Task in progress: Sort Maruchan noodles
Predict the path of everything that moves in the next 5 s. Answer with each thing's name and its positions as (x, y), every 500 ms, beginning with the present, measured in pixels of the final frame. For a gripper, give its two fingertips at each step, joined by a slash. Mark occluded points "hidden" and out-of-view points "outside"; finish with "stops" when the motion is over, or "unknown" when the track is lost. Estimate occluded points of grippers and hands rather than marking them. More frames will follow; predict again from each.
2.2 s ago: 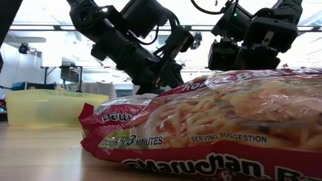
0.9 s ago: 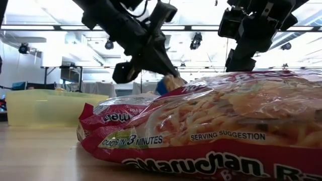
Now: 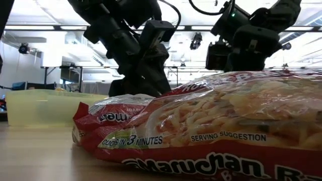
red roast beef ramen packet: (136, 121) (131, 121) (126, 121) (120, 121) stops
blue and yellow ramen packet: hidden hidden hidden hidden hidden (174, 94) (166, 72) (102, 65) (71, 72) (60, 81) (60, 86)
robot's left gripper: (164, 106)/(170, 99) (156, 112)/(171, 93) (175, 126)/(191, 106) (182, 120)/(188, 111) (180, 110)/(183, 106) (181, 94)/(181, 94) (150, 72)/(150, 72) (91, 65)/(91, 65) (59, 71)/(59, 71) (42, 83)/(42, 83) (49, 83)/(51, 86)
robot's right gripper: (224, 107)/(220, 119) (214, 122)/(210, 133) (212, 118)/(206, 129) (212, 116)/(206, 128) (210, 95)/(204, 109) (219, 88)/(213, 102) (218, 74)/(213, 85) (219, 92)/(215, 101) (221, 108)/(217, 116) (217, 105)/(214, 113) (217, 104)/(214, 113)

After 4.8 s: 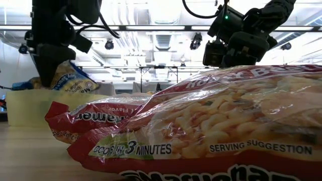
blue and yellow ramen packet: (60, 84) (60, 89) (61, 92) (62, 92) (64, 92) (66, 92) stops
robot's left gripper: (47, 85)/(47, 85) (43, 79)/(46, 84) (68, 61)/(74, 65) (106, 76)/(114, 73) (119, 97)/(128, 90) (124, 120)/(133, 118) (123, 118)/(130, 120) (141, 121)/(148, 124) (145, 125)/(152, 128) (149, 124)/(155, 127) (161, 119)/(168, 121)
robot's right gripper: (217, 104)/(214, 113) (220, 102)/(218, 111) (214, 86)/(213, 94) (207, 96)/(209, 105) (194, 106)/(197, 114) (188, 116)/(193, 122) (187, 116)/(192, 122) (184, 116)/(188, 122) (190, 121)/(195, 126) (194, 122)/(199, 126) (187, 111)/(191, 119)

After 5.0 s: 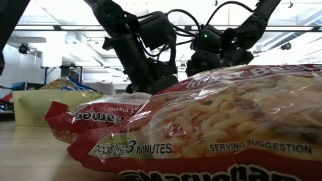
orange ramen packet: hidden hidden hidden hidden hidden (170, 87) (169, 87) (167, 92) (165, 98) stops
robot's left gripper: (161, 119)/(168, 121) (169, 114)/(177, 114) (170, 113)/(178, 114) (170, 109)/(178, 110) (165, 96)/(172, 99) (160, 83)/(166, 87) (157, 80)/(163, 83) (151, 84)/(157, 88) (147, 92)/(154, 96) (142, 91)/(147, 96) (134, 80)/(139, 85)
robot's right gripper: (187, 111)/(191, 119) (186, 111)/(189, 119) (187, 115)/(189, 118) (187, 108)/(188, 111) (179, 97)/(180, 100) (171, 84)/(172, 86) (169, 80)/(170, 81) (164, 88)/(166, 88) (162, 99)/(163, 100) (165, 98)/(167, 99) (168, 97)/(170, 98)

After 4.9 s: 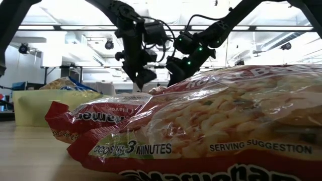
robot's left gripper: (135, 82)/(141, 88) (119, 77)/(125, 82) (113, 62)/(120, 63) (62, 65)/(68, 57) outside outside outside outside outside outside (46, 50)/(47, 50)
robot's right gripper: (166, 97)/(168, 97) (175, 91)/(176, 92) (183, 78)/(184, 80) (203, 73)/(203, 75) (220, 73)/(220, 78) (217, 74)/(217, 80) stops

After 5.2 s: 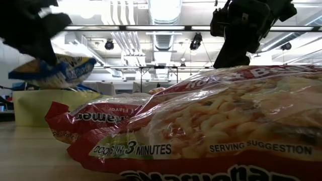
red roast beef ramen packet: (224, 128) (224, 128) (224, 128) (224, 128) (224, 128) (224, 128) (224, 128) (224, 128) (225, 125) (223, 126) (234, 119)
blue and yellow ramen packet: (54, 71) (56, 79) stops
robot's left gripper: (54, 63)/(55, 63) (57, 73)/(58, 73) (57, 75)/(59, 76) (48, 68)/(58, 71) (64, 51)/(74, 53) (93, 30)/(101, 25) (96, 27)/(104, 21) stops
robot's right gripper: (215, 74)/(215, 80) (215, 74)/(215, 80) (215, 74)/(215, 81) (216, 74)/(215, 81) (216, 75)/(216, 81) (226, 69)/(226, 79) (279, 52)/(273, 74) outside/(315, 117) outside/(302, 136) (318, 96)/(297, 125) outside

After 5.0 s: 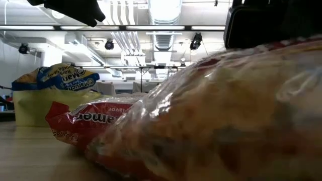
red roast beef ramen packet: (234, 119) (216, 99) (224, 119) (224, 119) (225, 120) (232, 124) (246, 117) (253, 115) (255, 112) (238, 96) (211, 82)
red roast beef ramen packet: (118, 121) (118, 121) (118, 121) (118, 121) (121, 121) (133, 121) (133, 121) (133, 121) (137, 121) (142, 121) (142, 121)
robot's left gripper: (97, 25)/(103, 20) (96, 25)/(103, 20) (93, 31)/(98, 24) (95, 47)/(90, 25) (115, 108)/(113, 101) (154, 115)/(161, 109) (171, 110)/(182, 101) (189, 99)/(204, 88) (200, 97)/(214, 90) (205, 77)/(215, 73) (203, 71)/(212, 70)
robot's right gripper: outside (253, 28)/(253, 28) (261, 67)/(259, 73) (300, 63)/(285, 97) outside/(301, 99) outside/(302, 148) (314, 94)/(276, 142) (307, 90)/(274, 129) (277, 104)/(257, 133) (242, 83)/(235, 100) (218, 83)/(218, 89)

